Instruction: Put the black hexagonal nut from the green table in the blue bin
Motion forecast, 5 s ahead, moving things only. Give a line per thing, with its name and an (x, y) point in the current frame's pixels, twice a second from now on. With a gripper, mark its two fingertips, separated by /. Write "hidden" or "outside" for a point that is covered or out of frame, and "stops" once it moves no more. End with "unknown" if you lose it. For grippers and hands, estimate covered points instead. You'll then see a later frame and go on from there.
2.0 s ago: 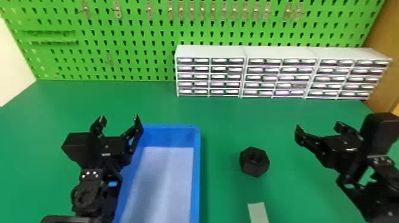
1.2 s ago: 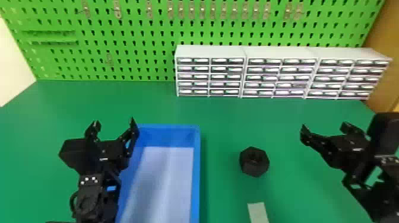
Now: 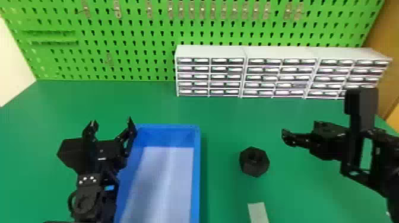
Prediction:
robot's right gripper: (282, 131)/(312, 124) (276, 138)/(303, 129) (274, 143)/(299, 133) (274, 146)/(299, 135) (269, 149)/(293, 138) (266, 150)/(290, 139) (264, 151)/(287, 140) (261, 153)/(284, 142) (253, 157)/(274, 144) (245, 156)/(264, 144) (241, 160)/(259, 146)

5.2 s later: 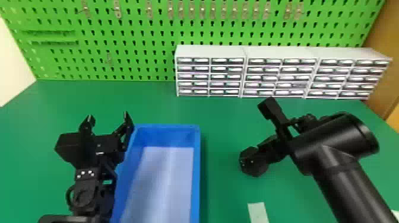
black hexagonal nut: (254, 162) (254, 162) (255, 162) (257, 162) (259, 162) (256, 163) (251, 164) (251, 155) (258, 142) (266, 127) (259, 104)
robot's left gripper: (92, 116)/(125, 113) (92, 115)/(125, 112) (92, 112)/(125, 108) (92, 110)/(125, 106) stops
robot's right gripper: (240, 163)/(256, 149) (234, 168)/(250, 154) (236, 172)/(251, 157) (239, 175)/(253, 160) (239, 180)/(253, 164) (239, 179)/(246, 172) (239, 174)/(243, 169) (240, 162)/(243, 158) (250, 151)/(253, 148) (256, 130)/(260, 128) (248, 107)/(252, 105)

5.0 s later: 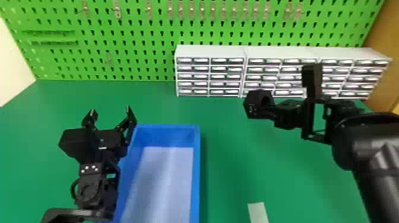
black hexagonal nut: (259, 104) (227, 107) (198, 125) (180, 143) (170, 153) (178, 151) (166, 165) stops
robot's left gripper: (95, 111)/(128, 107) (88, 109)/(121, 105) (81, 108)/(115, 103) (78, 107)/(112, 102) (77, 107)/(112, 102) (78, 107)/(112, 102) (78, 107)/(112, 102) (79, 107)/(113, 103) (81, 108)/(115, 103) stops
robot's right gripper: (248, 107)/(252, 105) (216, 109)/(219, 106) (185, 135)/(188, 132) (166, 154)/(170, 150) (157, 166)/(164, 158) (161, 170)/(178, 150) (167, 165)/(185, 145) (198, 133)/(217, 119) (218, 111)/(240, 98) (226, 99)/(252, 91) (246, 94)/(275, 90)

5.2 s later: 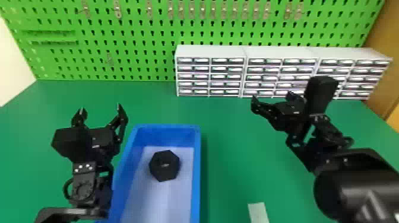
robot's left gripper: (84, 109)/(118, 105) (87, 111)/(120, 107) (89, 115)/(122, 111) (93, 117)/(126, 114) (93, 120)/(126, 116) (95, 121)/(127, 117) (96, 122)/(128, 118) (96, 119)/(127, 116) (101, 120)/(132, 118) (104, 120)/(134, 119) (106, 121)/(136, 120)
robot's right gripper: (254, 96)/(286, 93) (270, 105)/(305, 105) (273, 117)/(310, 117) (276, 125)/(313, 126) stops

